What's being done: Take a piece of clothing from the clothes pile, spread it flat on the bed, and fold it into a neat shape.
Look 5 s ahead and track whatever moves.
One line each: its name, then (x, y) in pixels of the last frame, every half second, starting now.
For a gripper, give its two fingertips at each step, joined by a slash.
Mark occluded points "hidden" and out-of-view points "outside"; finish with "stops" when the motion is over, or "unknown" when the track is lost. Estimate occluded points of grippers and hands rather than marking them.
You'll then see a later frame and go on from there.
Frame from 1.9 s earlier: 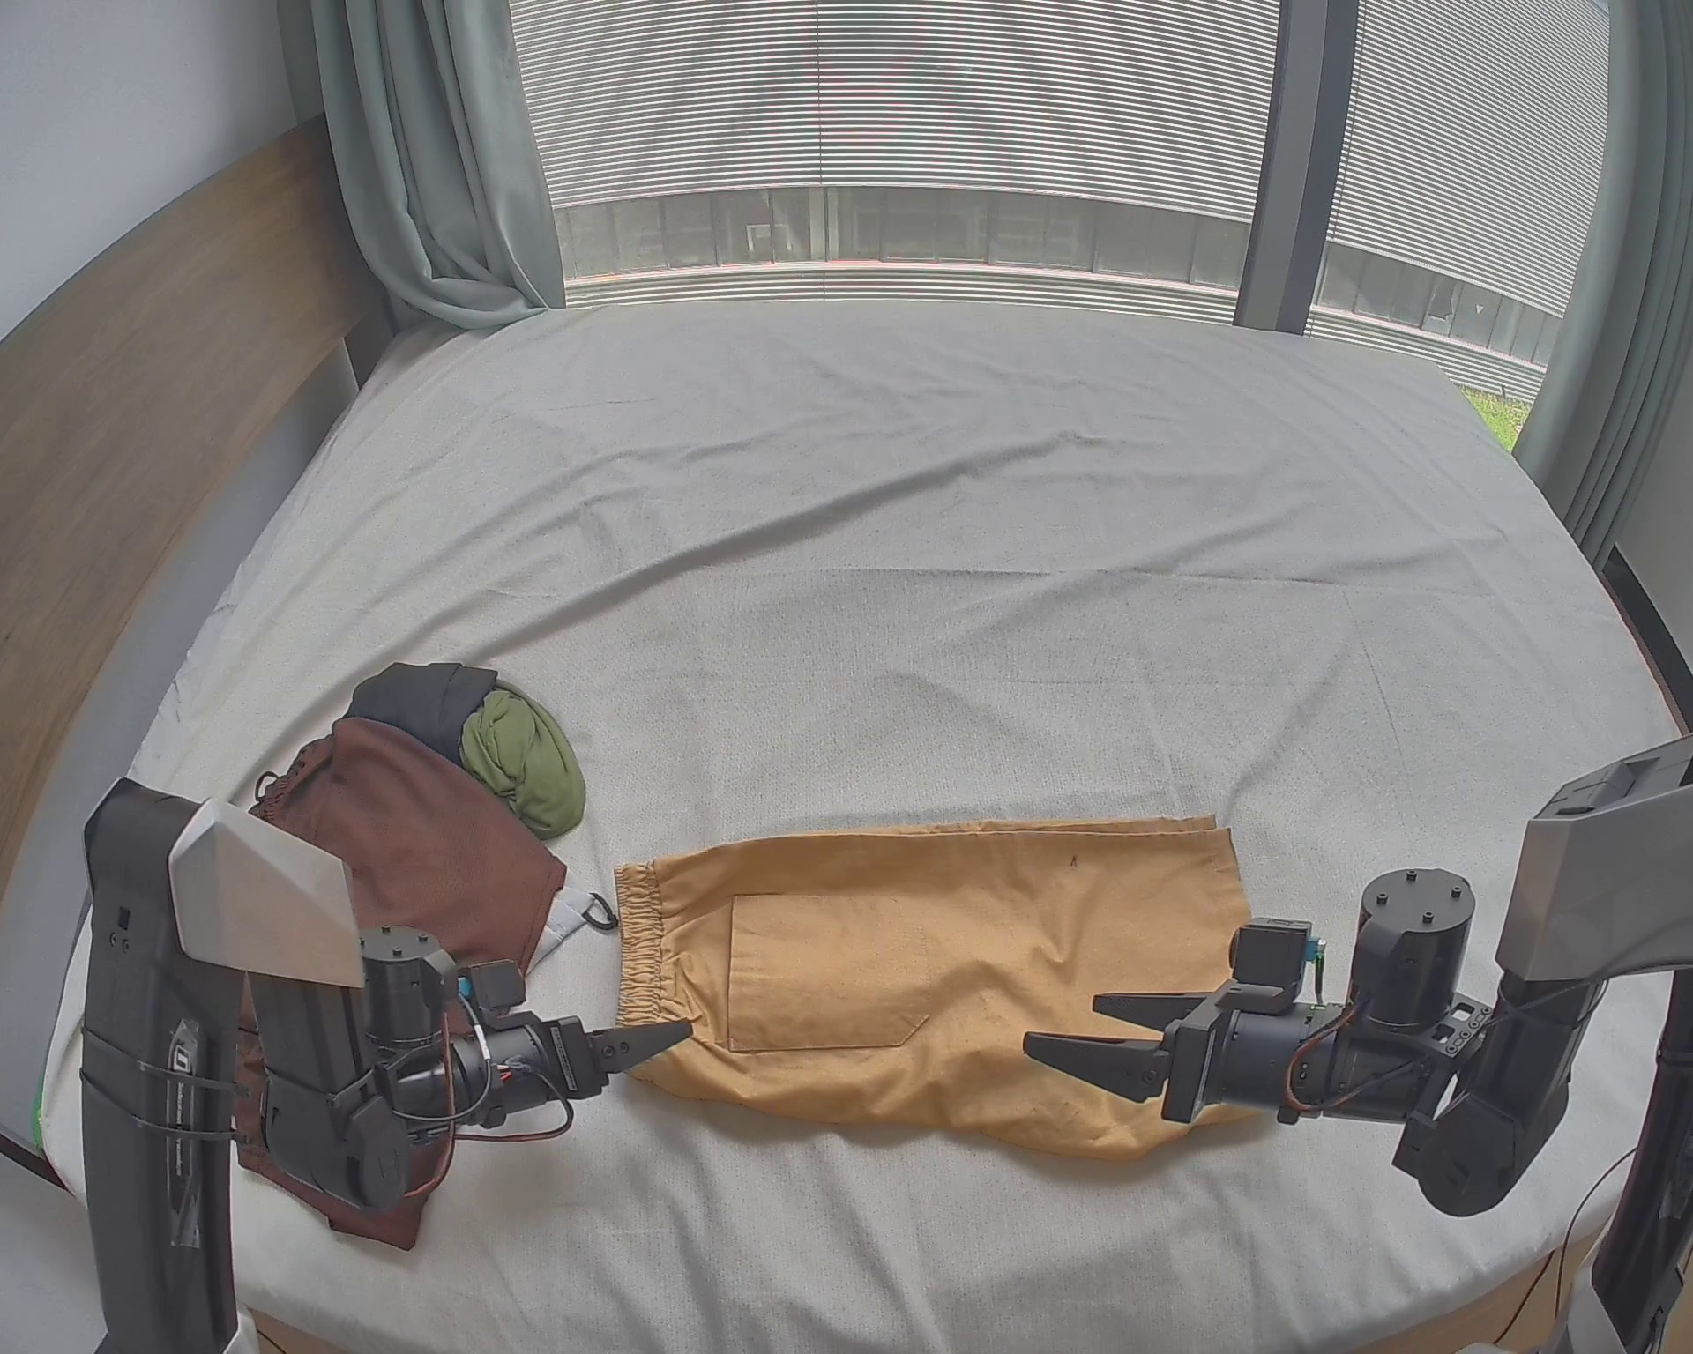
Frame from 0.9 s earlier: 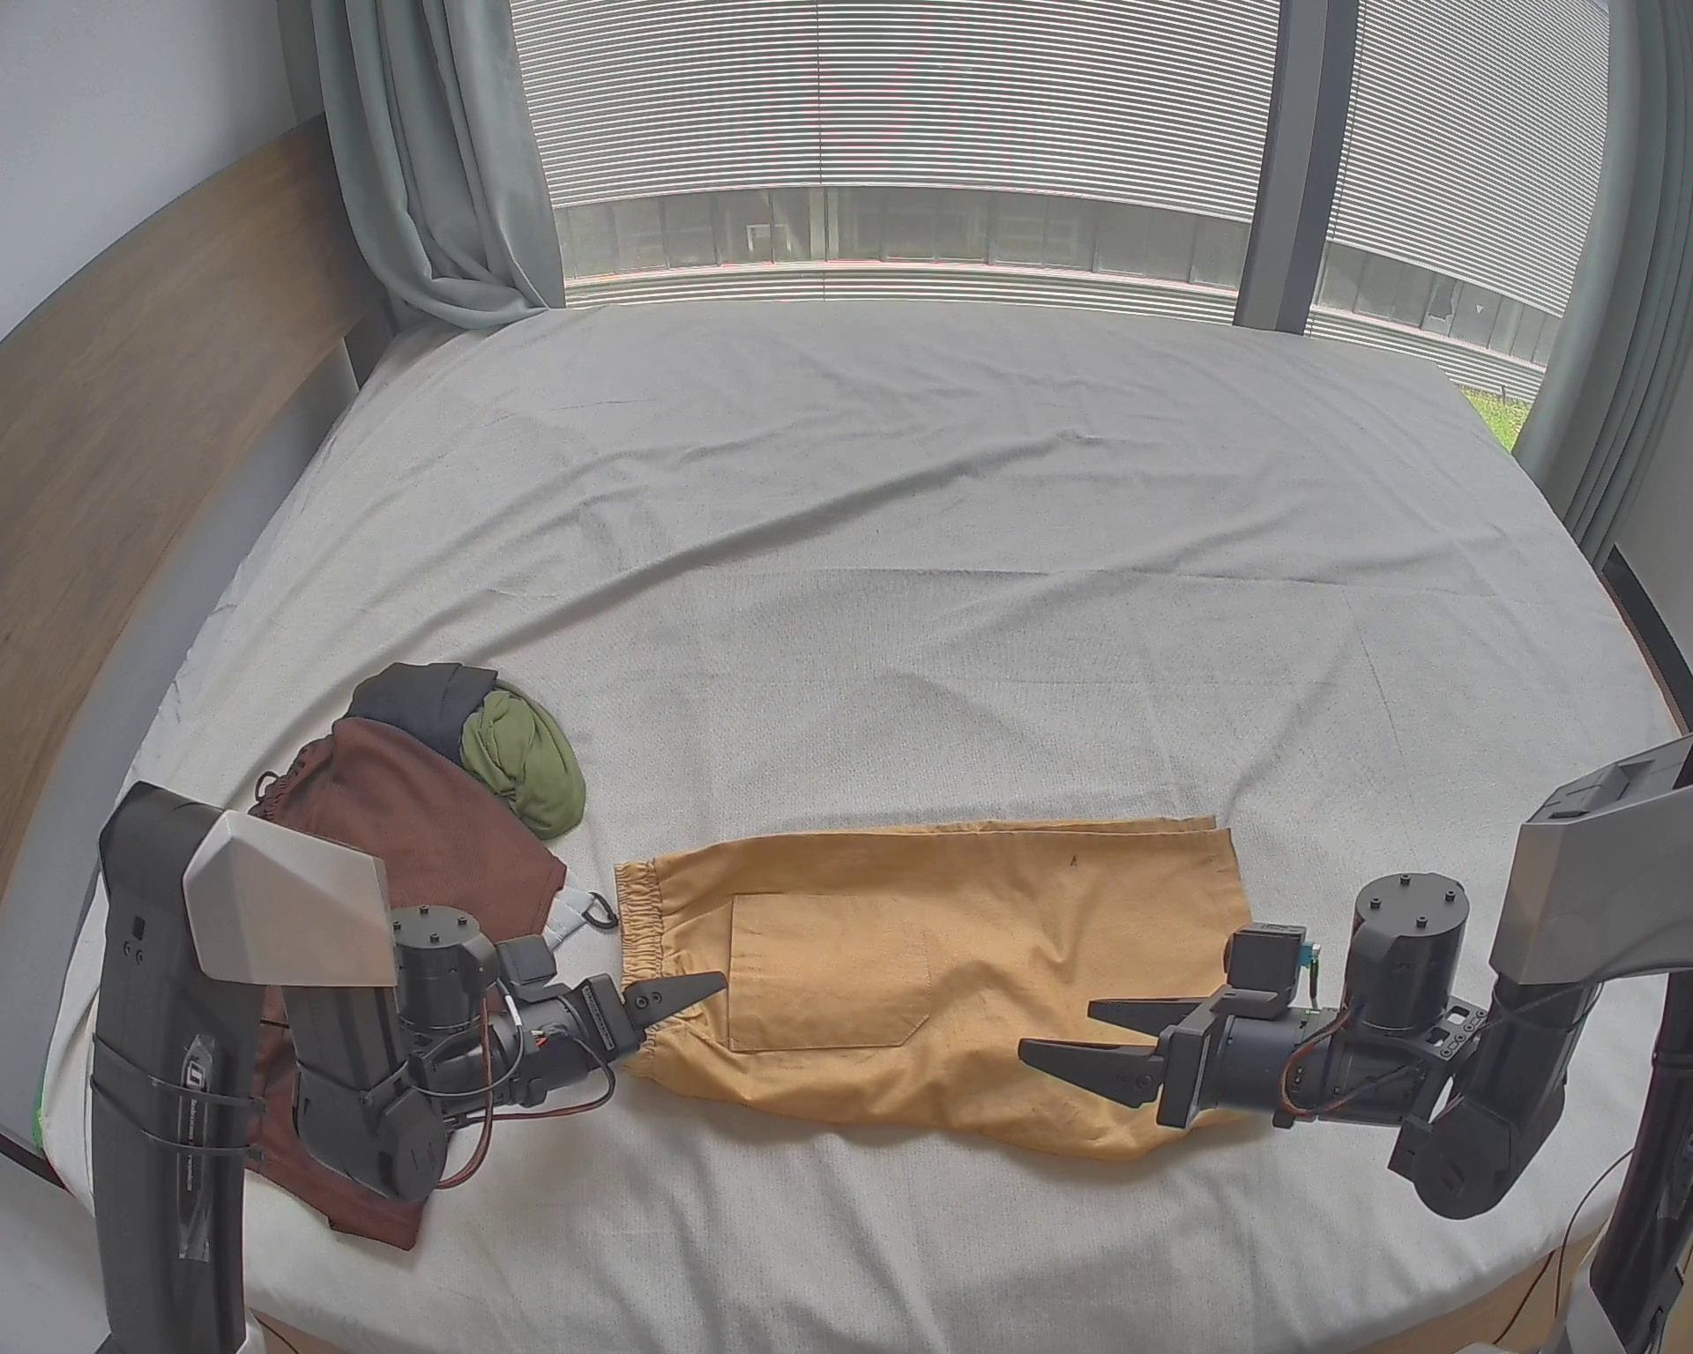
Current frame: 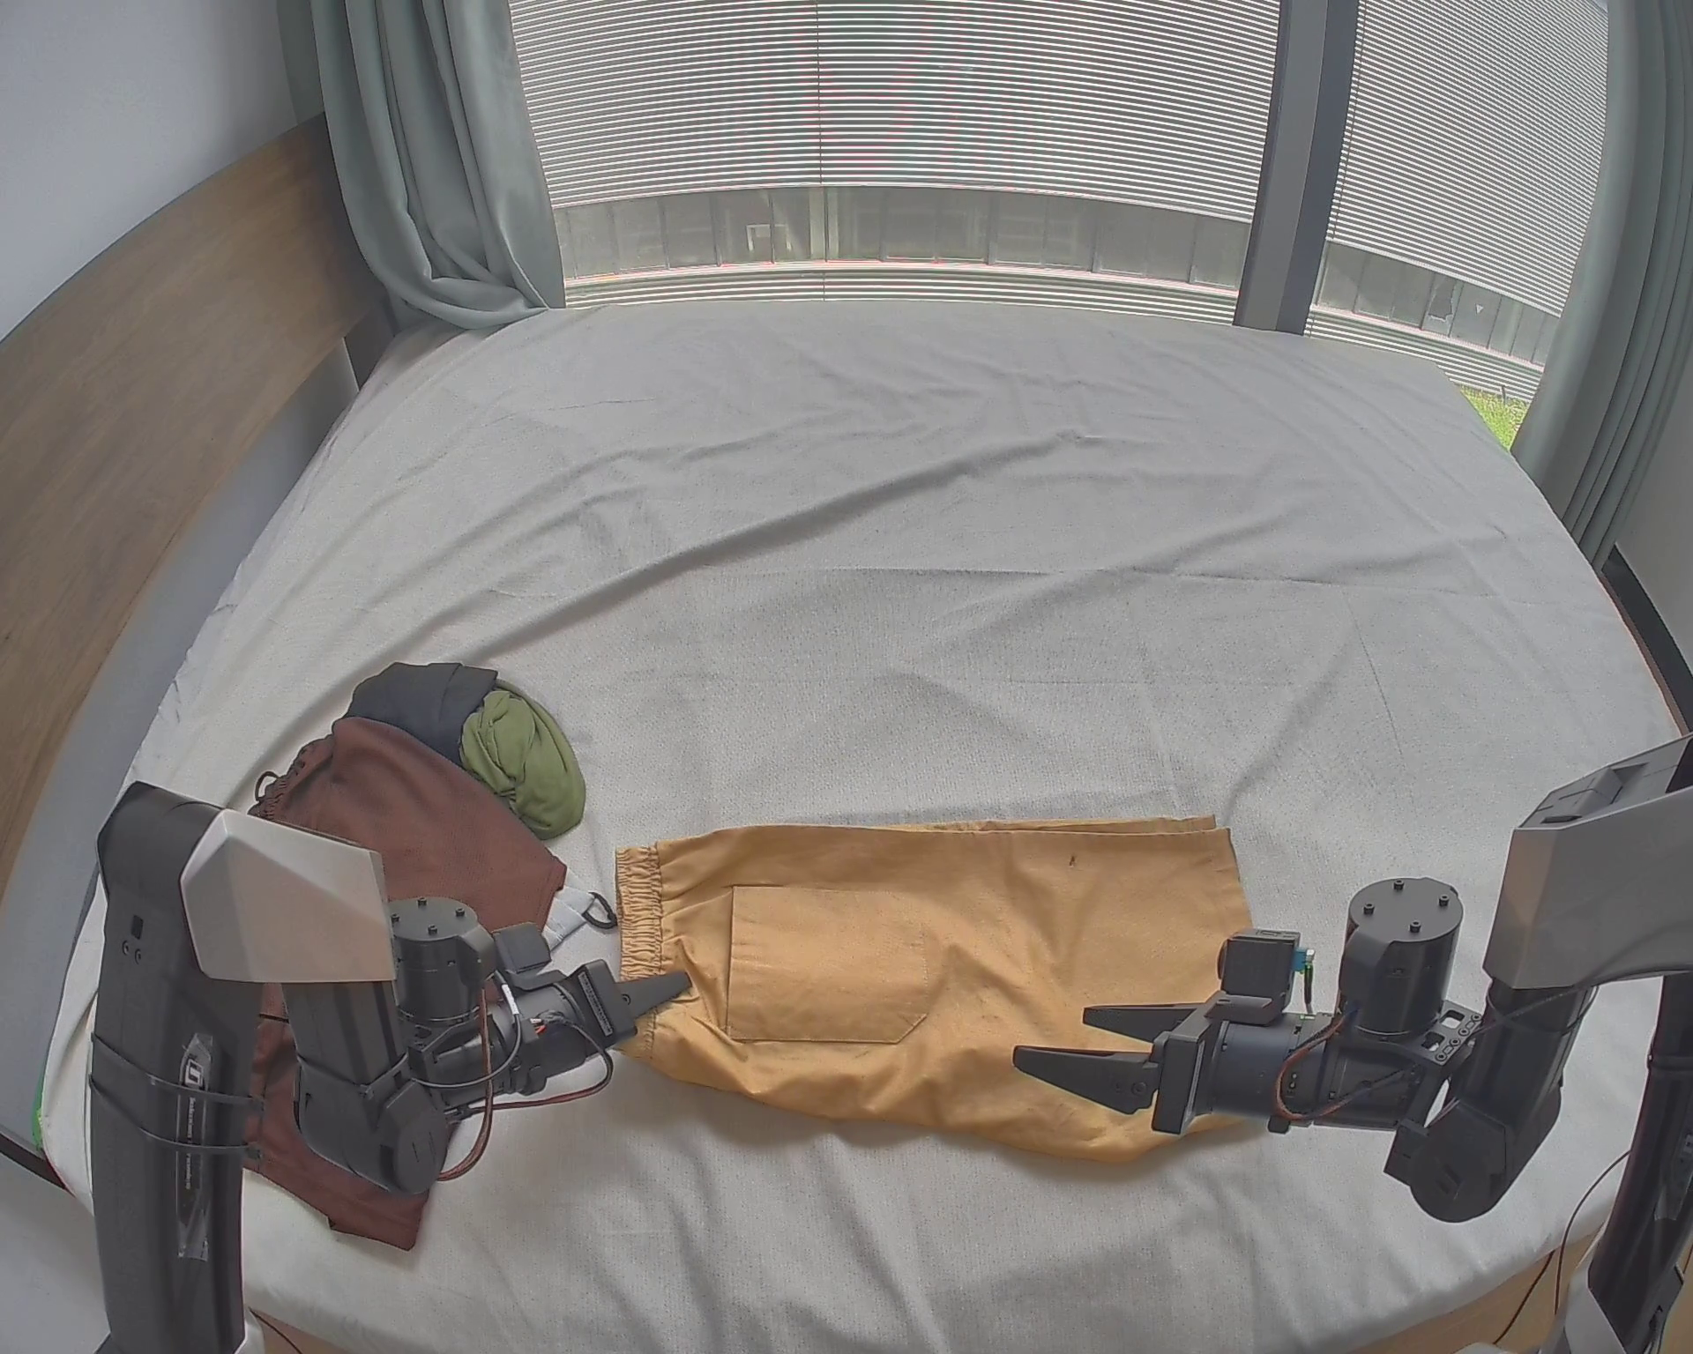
tan shorts: (944, 976) (942, 973) (910, 977) (863, 985) (822, 995) (820, 1000) (833, 994) (854, 989) (884, 986) (909, 987) (931, 994)
robot's left gripper: (671, 980)/(682, 974) (664, 969)/(675, 963) (622, 955)/(633, 949) (554, 956)/(565, 950) (503, 970)/(513, 965) (537, 952)/(548, 947) (584, 930)/(596, 926) (645, 917)/(657, 914) (721, 916)/(734, 913) (775, 913)/(788, 911) (843, 927)/(857, 925)
robot's right gripper: (1020, 1047)/(1090, 1007) (1021, 1047)/(1091, 1008) (1021, 1052)/(1092, 1009) (1019, 1054)/(1090, 1010) (1015, 1057)/(1087, 1013) (1012, 1062)/(1084, 1018) (1012, 1061)/(1085, 1017) (1018, 1055)/(1090, 1011) (1023, 1047)/(1094, 1004) (1039, 1026)/(1110, 986) (1051, 1004)/(1121, 967)

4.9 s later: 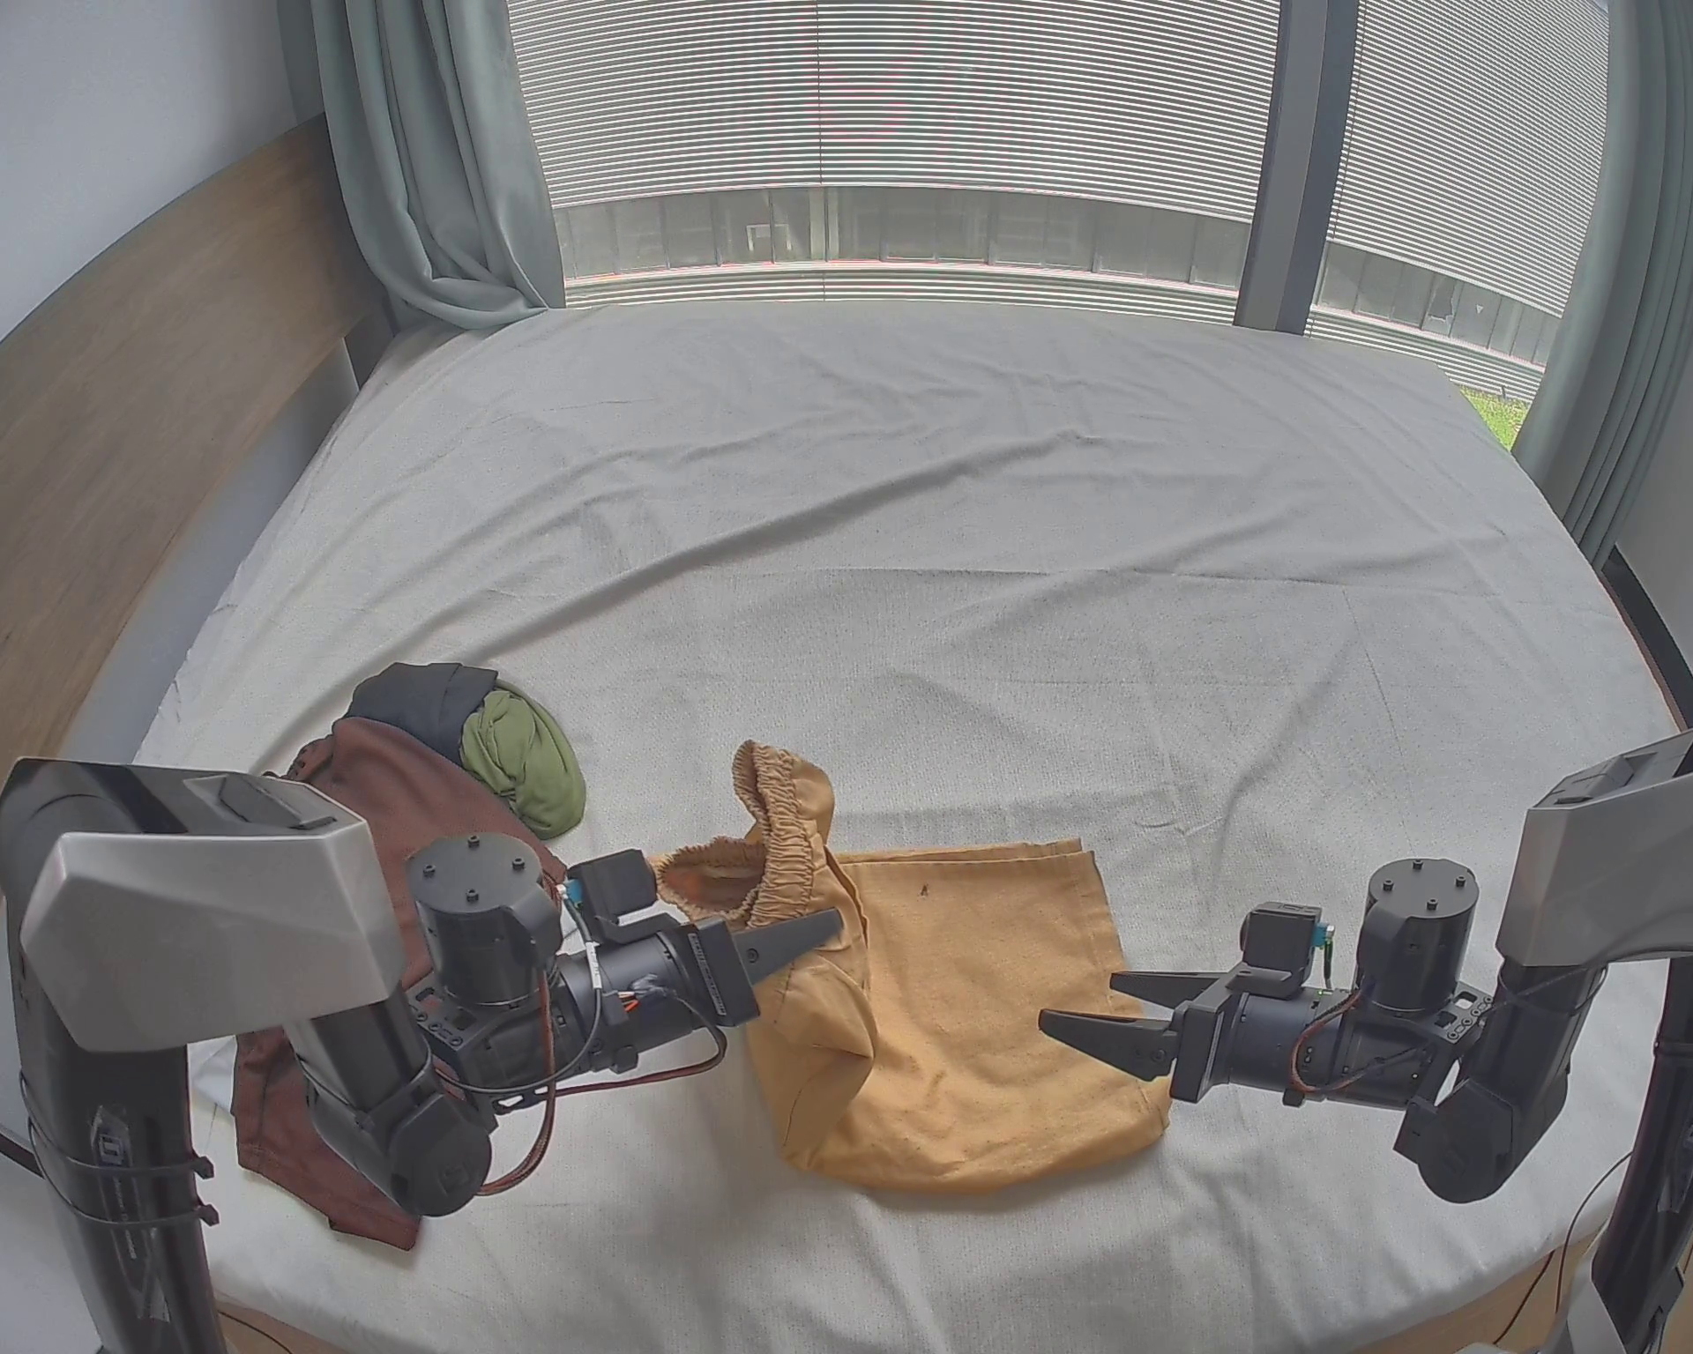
tan shorts: (926, 992) (950, 1002) (965, 1011) (974, 1017) stops
robot's left gripper: (827, 921)/(841, 919) (905, 952)/(919, 951) (978, 977)/(993, 976) (1017, 1009)/(1032, 1008) (1002, 1000)/(1058, 995) (970, 947)/(1063, 942) (857, 911)/(947, 900) (697, 922)/(783, 927) (621, 910)/(716, 957) (617, 922)/(710, 967) (621, 938)/(714, 983)
robot's right gripper: (1048, 1008)/(1118, 971) (1063, 977)/(1133, 945) (1075, 957)/(1143, 928) (1076, 951)/(1145, 922) (1078, 945)/(1147, 916) (1072, 952)/(1141, 922) (1056, 951)/(1127, 925) (1020, 943)/(1094, 924) (1006, 941)/(1080, 924) (1042, 911)/(1047, 910) (1109, 887)/(1113, 886)

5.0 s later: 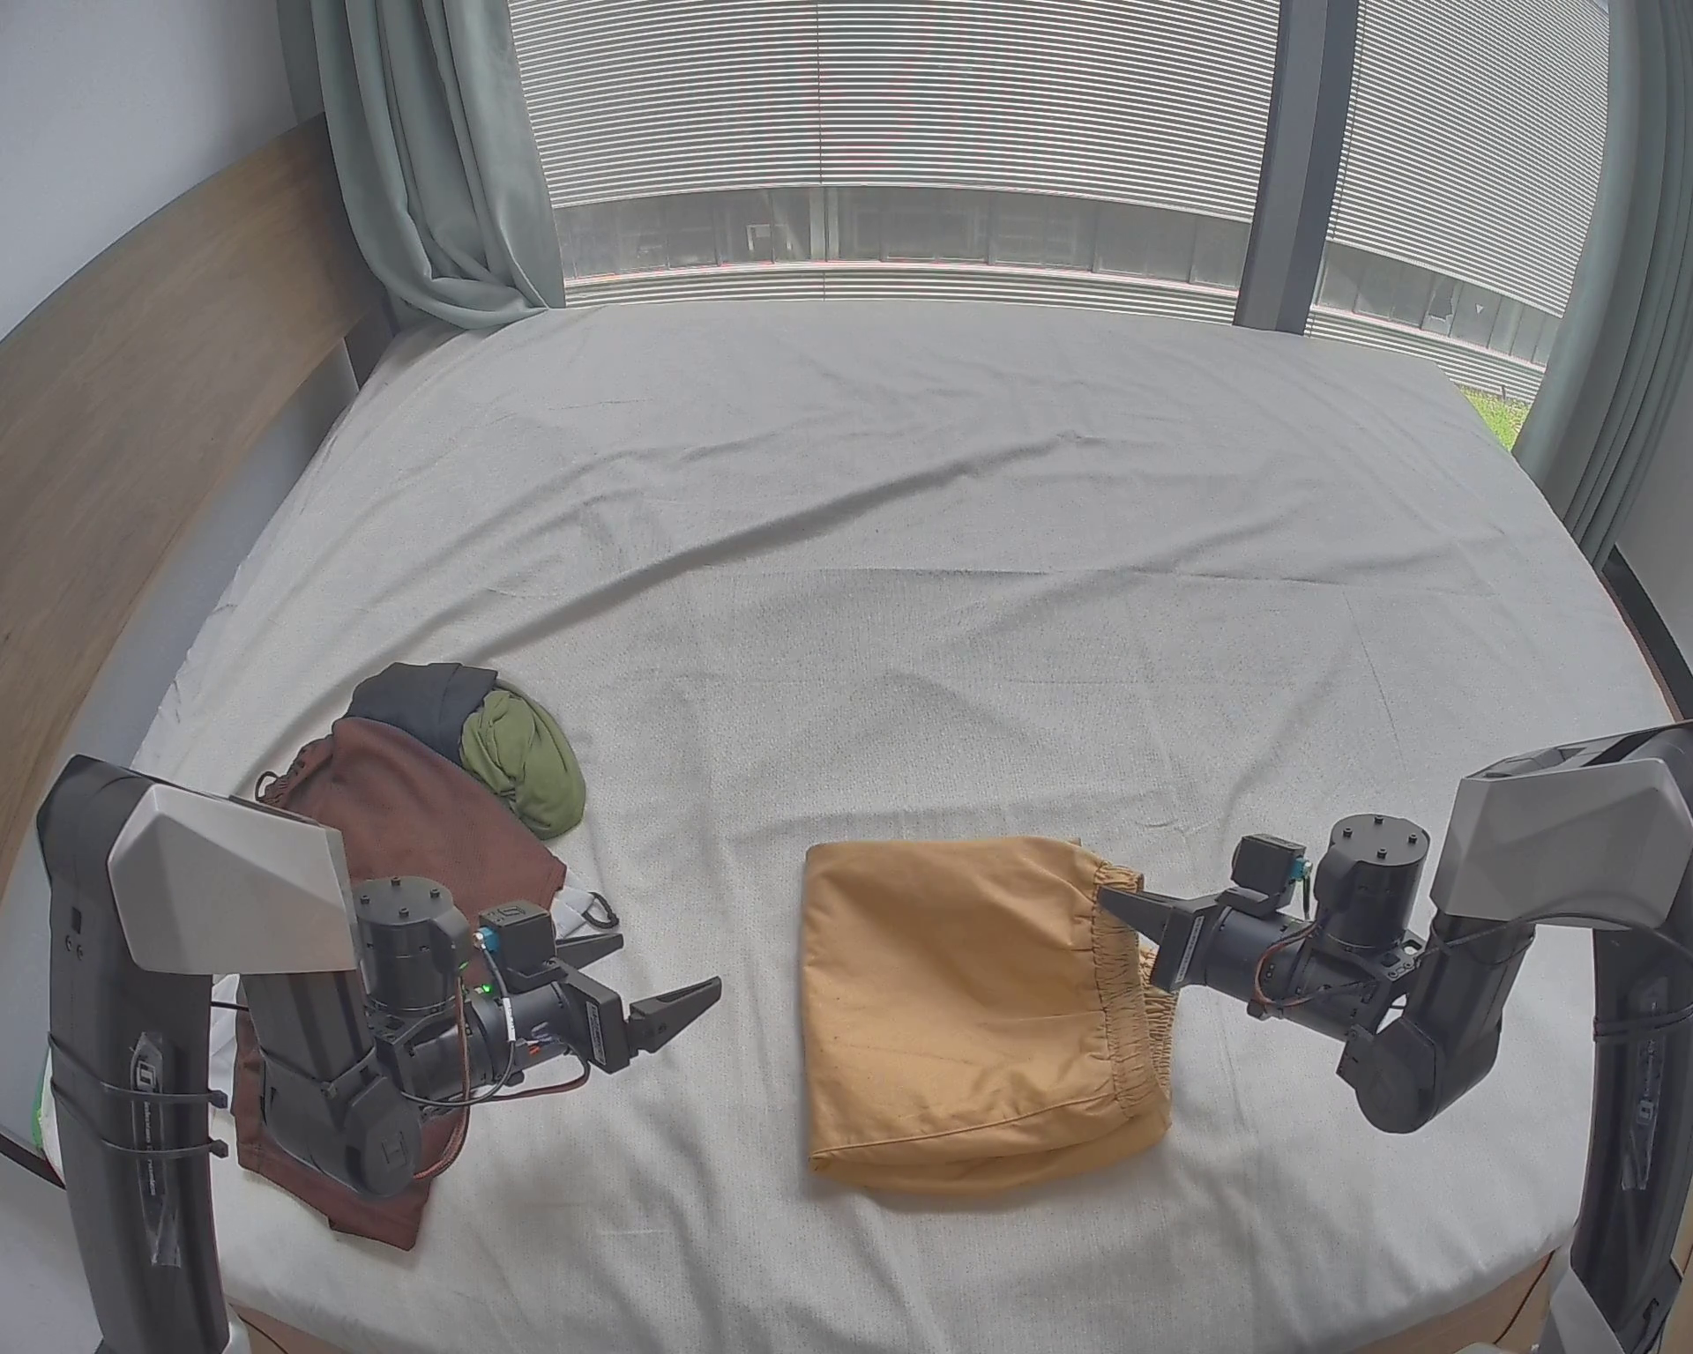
robot's right gripper: (1109, 887)/(1113, 886) (1127, 895)/(1132, 894) (1109, 904)/(1147, 898) (1105, 943)/(1186, 922) (1106, 1016)/(1188, 996) (1076, 1078)/(1159, 1067) (1045, 1079)/(1124, 1079) (1027, 1070)/(1102, 1077) (1058, 1079)/(1073, 1080) (1054, 1067)/(1069, 1068) (1046, 1071)/(1058, 1071)

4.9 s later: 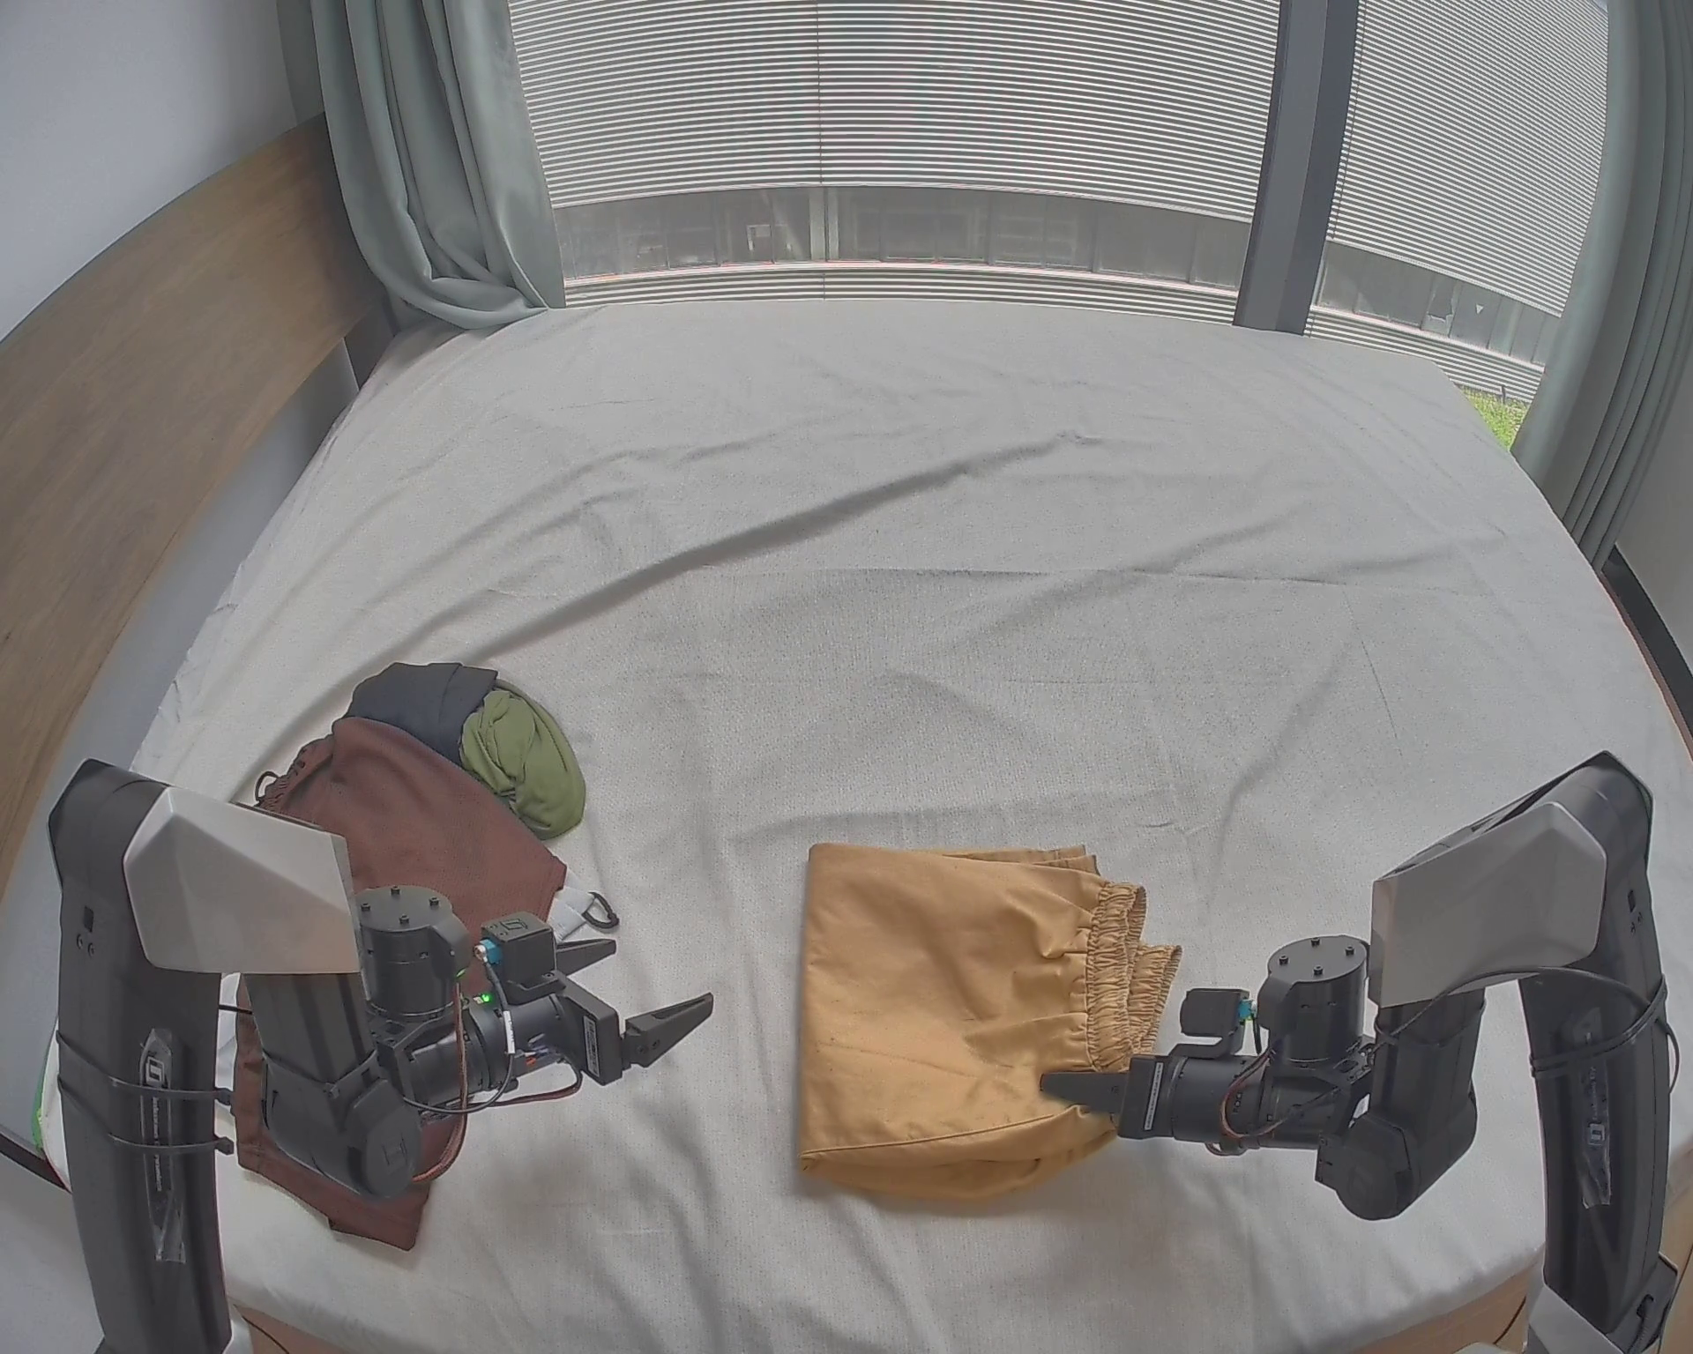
tan shorts: (976, 1018) (973, 1008) (973, 992) (979, 943) (968, 856) (958, 770) (944, 725) (926, 683) (918, 686) (923, 756) (933, 791)
robot's right gripper: (1045, 1076)/(1058, 1075) (1045, 1047)/(1057, 1047) (1042, 976)/(1050, 975) (1048, 887)/(1052, 885) (1047, 774)/(1049, 777) (1038, 685)/(1038, 692) (1005, 644)/(1007, 653) (984, 613)/(985, 622) (985, 605)/(986, 613) (993, 722)/(996, 730) (1013, 804)/(1016, 810)

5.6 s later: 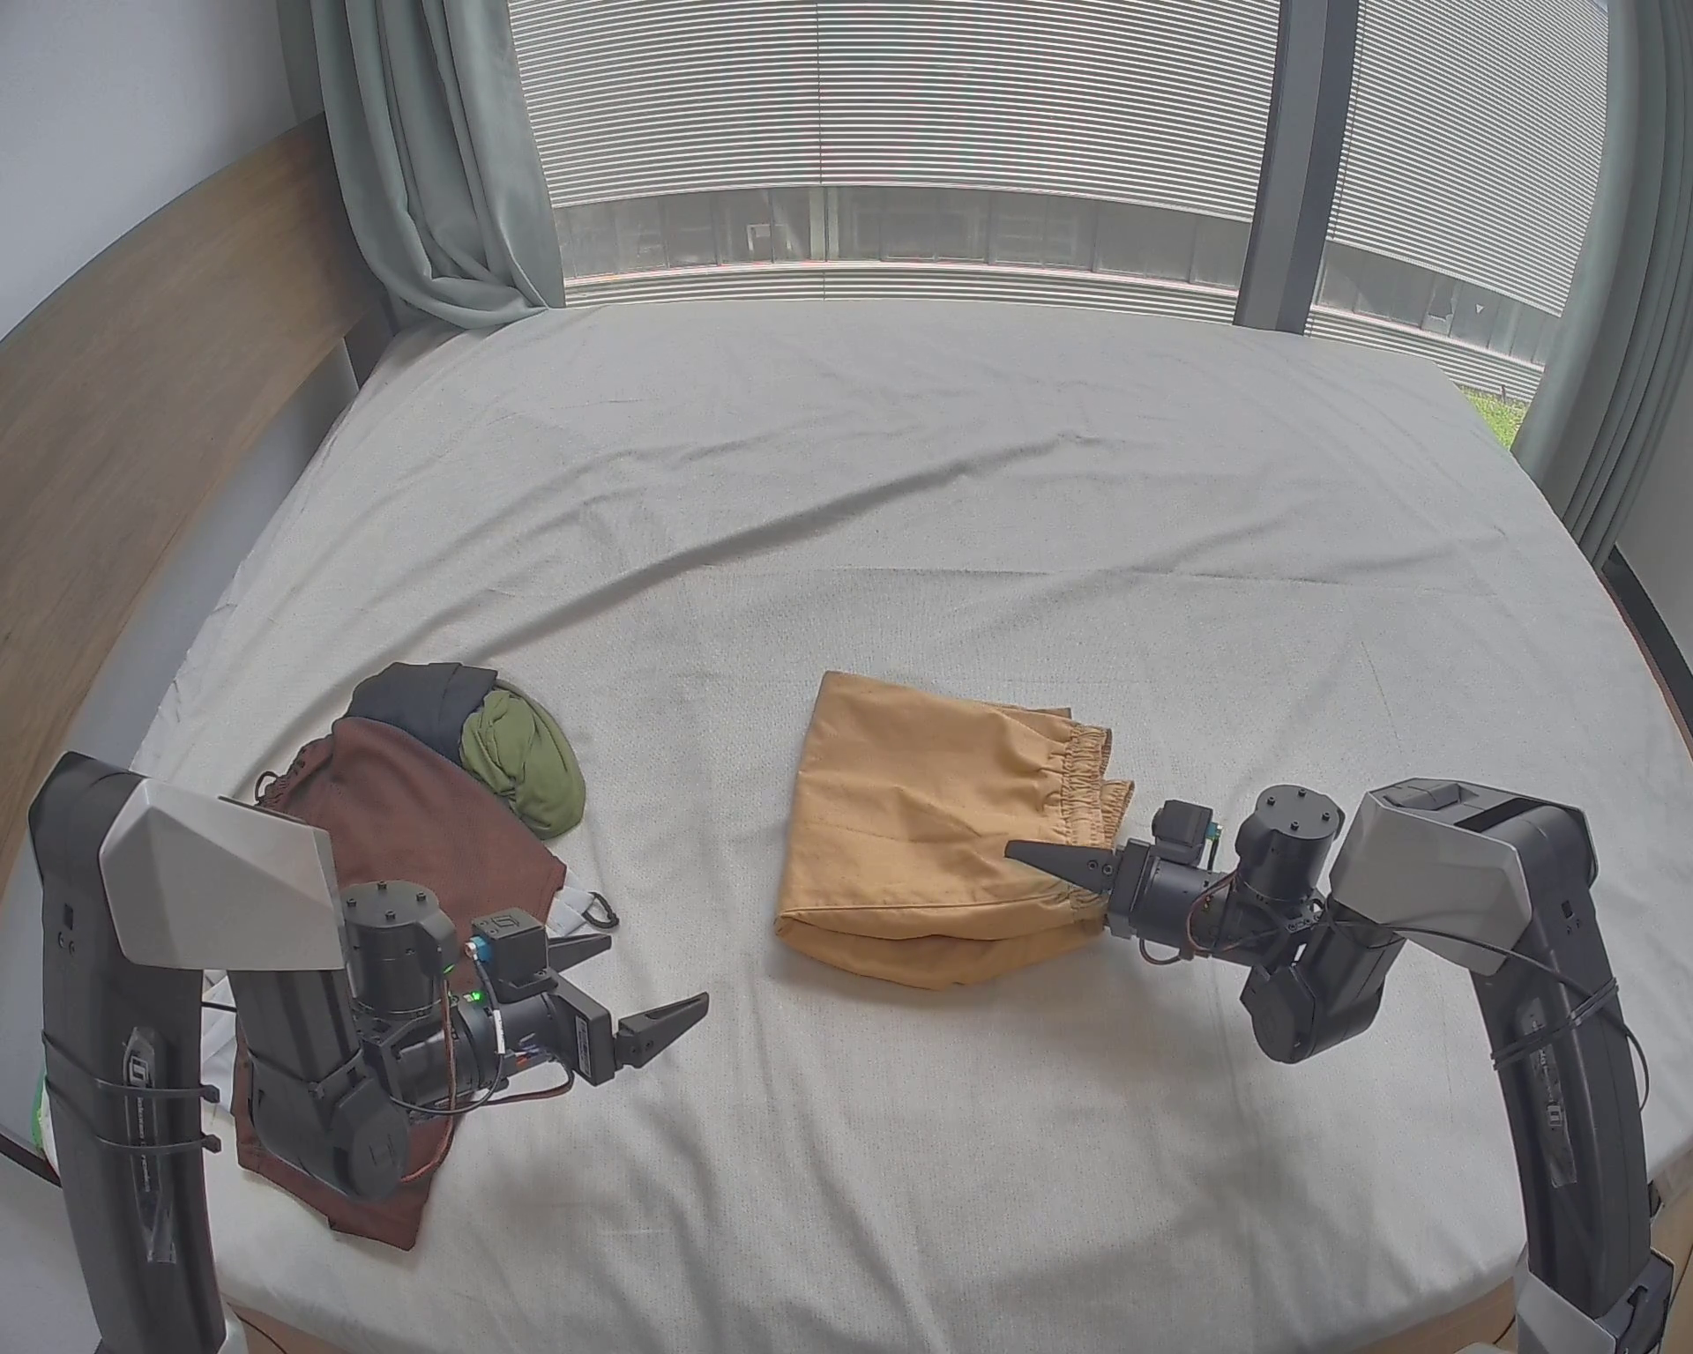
robot's left gripper: (609, 937)/(702, 996) (608, 924)/(701, 984) (606, 916)/(700, 977) (606, 915)/(700, 976) (609, 918)/(703, 979) (610, 920)/(704, 981) (601, 891)/(698, 960) (569, 878)/(667, 1011) (512, 928)/(583, 1204) (349, 1008)/(423, 1250) (211, 1140)/(309, 1349)
robot's right gripper: (1012, 850)/(1031, 877) (999, 988)/(1033, 991) (952, 989)/(985, 979) (954, 852)/(980, 853) (1011, 862)/(1039, 874) (1017, 894)/(1046, 906) (1062, 829)/(1093, 838) (1369, 687)/(1396, 679) (1564, 788)/(1593, 736) (1662, 1099)/(1632, 963) (1610, 1270)/(1639, 1100)

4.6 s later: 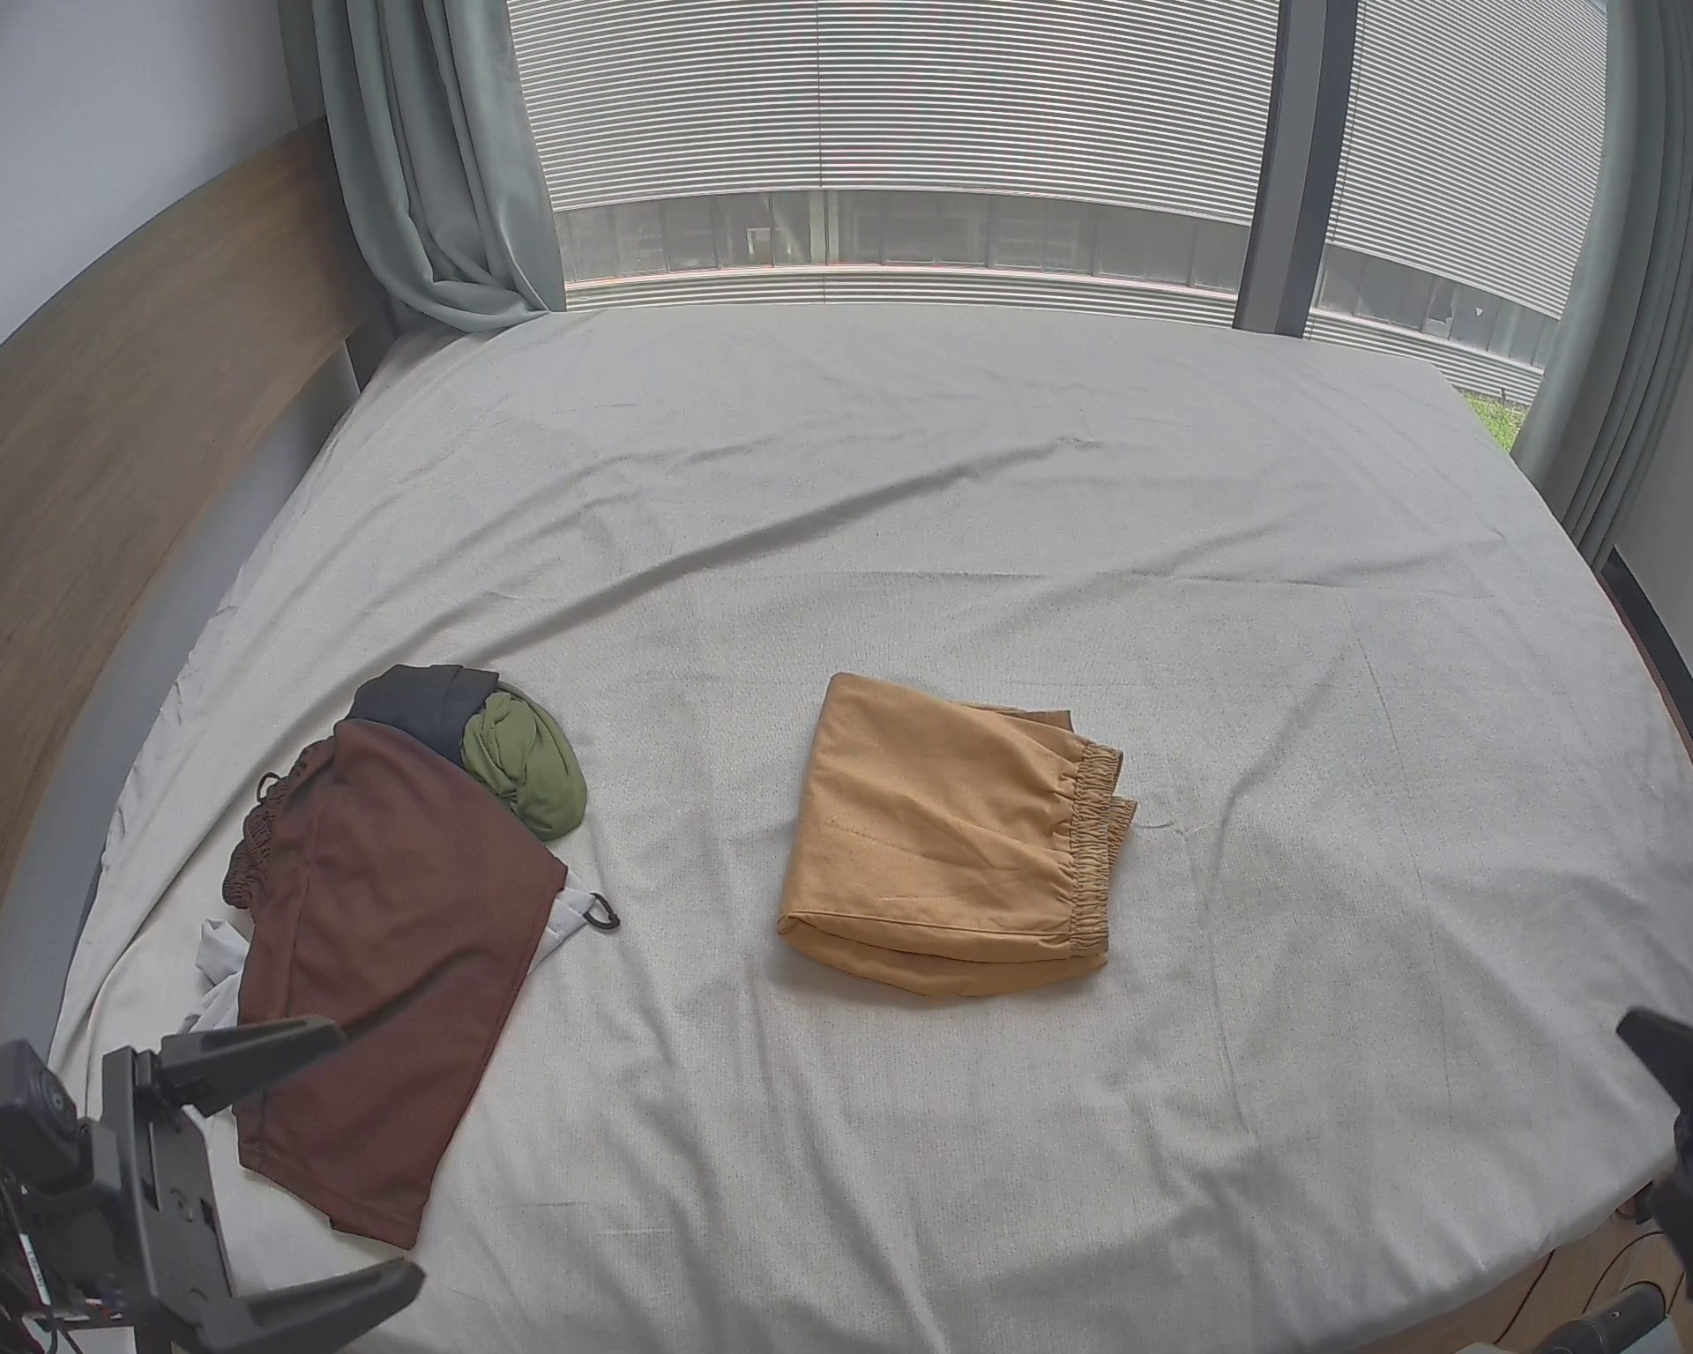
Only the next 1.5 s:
robot's left gripper: (312, 1041)/(390, 1271) (196, 1143)/(299, 1349) (114, 1130)/(231, 1241) (80, 1133)/(203, 1208)
robot's right gripper: (1668, 1197)/(1635, 1034) (1623, 1198)/(1664, 1061) (1634, 1090)/outside (1604, 1121)/(1691, 1066)

